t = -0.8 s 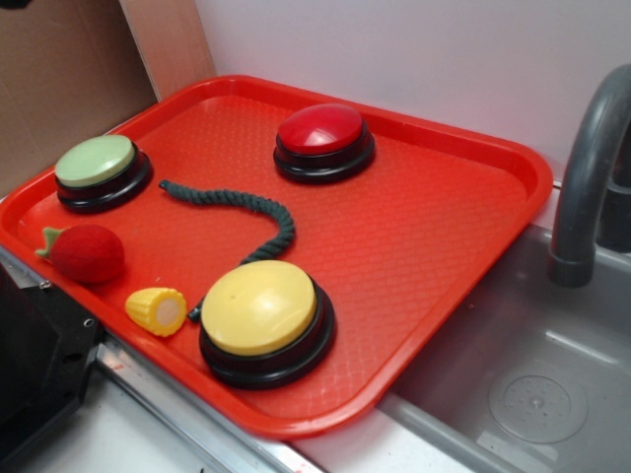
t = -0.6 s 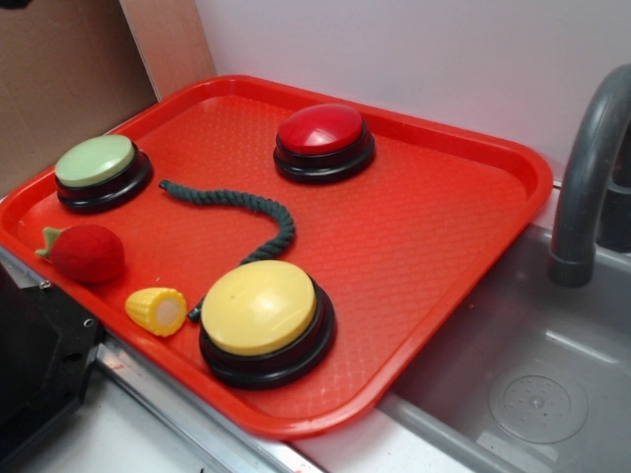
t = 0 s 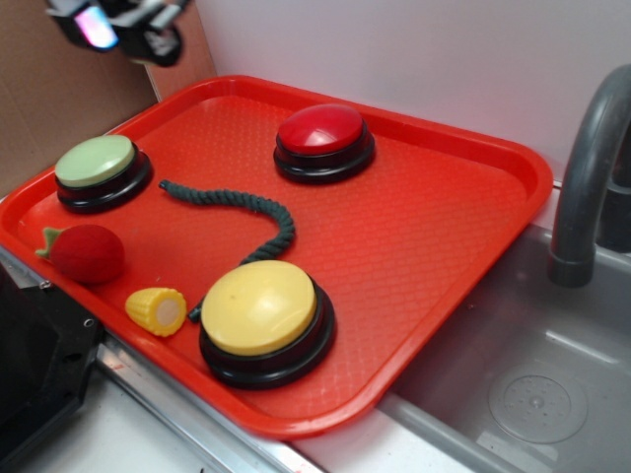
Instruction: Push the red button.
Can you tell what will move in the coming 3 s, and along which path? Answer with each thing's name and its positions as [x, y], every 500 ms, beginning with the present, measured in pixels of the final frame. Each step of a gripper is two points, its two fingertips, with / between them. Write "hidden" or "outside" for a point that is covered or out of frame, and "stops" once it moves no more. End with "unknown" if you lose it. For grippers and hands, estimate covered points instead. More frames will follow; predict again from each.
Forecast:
robot's right gripper: [125, 53]/[172, 63] [217, 73]/[271, 85] [252, 97]/[302, 114] [286, 118]/[333, 140] [290, 117]/[334, 143] [265, 96]/[311, 117] [249, 64]/[298, 85]

